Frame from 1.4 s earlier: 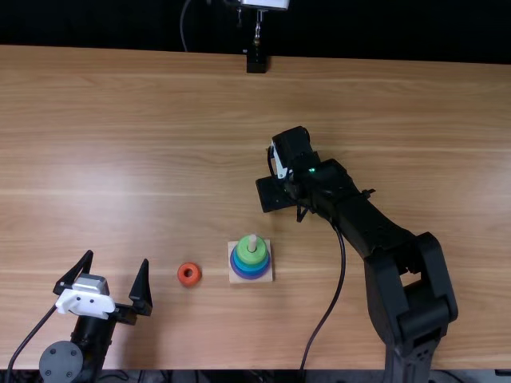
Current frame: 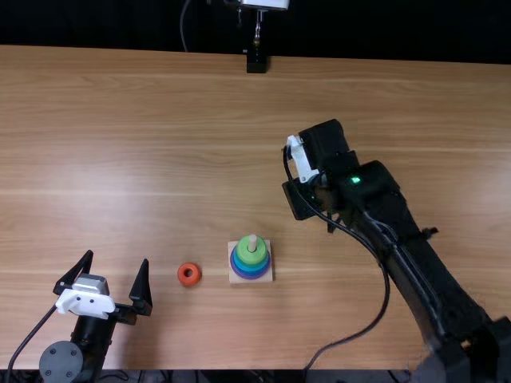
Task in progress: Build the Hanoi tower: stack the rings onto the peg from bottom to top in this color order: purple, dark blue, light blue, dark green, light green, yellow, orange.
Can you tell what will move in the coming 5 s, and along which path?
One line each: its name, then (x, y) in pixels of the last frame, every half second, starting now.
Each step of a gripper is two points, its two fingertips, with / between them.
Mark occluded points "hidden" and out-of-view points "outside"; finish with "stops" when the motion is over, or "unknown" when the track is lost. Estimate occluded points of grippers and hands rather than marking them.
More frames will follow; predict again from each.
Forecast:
yellow ring: hidden hidden (285, 220) (269, 227) (262, 230) (260, 231) (253, 234) hidden hidden hidden hidden
robot's right gripper: (289, 195)/(312, 184) (292, 210)/(317, 196) (272, 224)/(296, 207) (251, 235)/(275, 216) (245, 237)/(269, 218) (244, 237)/(267, 218) (239, 241)/(261, 222) (238, 242)/(260, 223) stops

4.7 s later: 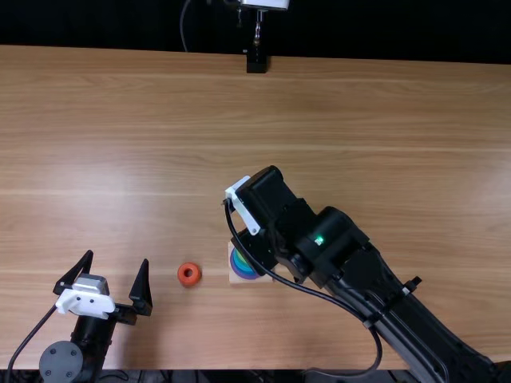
robot's right gripper: (238, 245)/(260, 226) (234, 247)/(256, 228) (233, 248)/(254, 229) (222, 246)/(255, 217) (261, 151)/(310, 129) (400, 165)/(462, 166) (398, 239)/(460, 235) (402, 250)/(461, 251) (398, 258)/(455, 262) (396, 257)/(452, 264) (396, 256)/(451, 265)

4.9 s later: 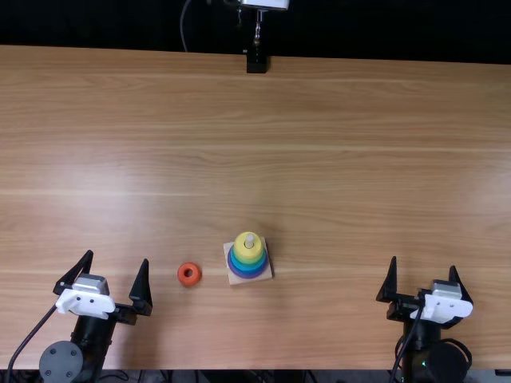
robot's left gripper: (94, 251)/(146, 260) (94, 251)/(146, 260) (93, 251)/(146, 259) (87, 247)/(142, 257) (89, 229)/(146, 238) (131, 229)/(181, 243) (131, 250)/(178, 271) (154, 250)/(196, 274) (165, 250)/(205, 275) (164, 258)/(204, 282) (164, 259)/(204, 283)

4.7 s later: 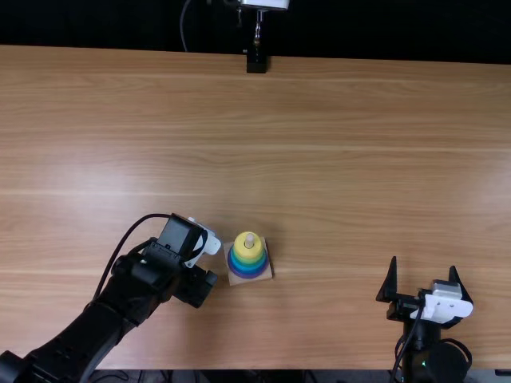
robot's left gripper: (164, 258)/(204, 282) (165, 259)/(204, 283) (174, 266)/(194, 276) (184, 239)/(205, 248) (178, 229)/(202, 237) (196, 224)/(221, 233) (225, 224)/(250, 234) (239, 228)/(264, 238) (240, 230)/(265, 240) (236, 231)/(275, 245) (197, 164)/(247, 170)

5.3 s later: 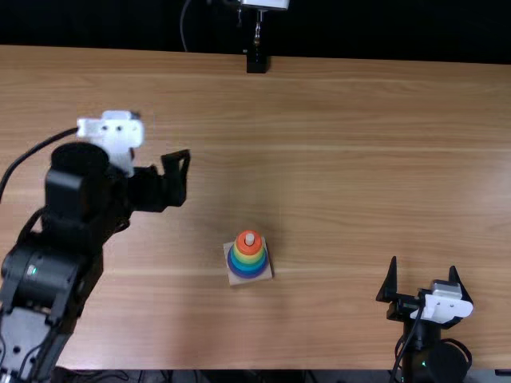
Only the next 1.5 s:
robot's left gripper: (136, 152)/(189, 153) (90, 240)/(140, 240) (87, 259)/(140, 264) (88, 256)/(141, 262)

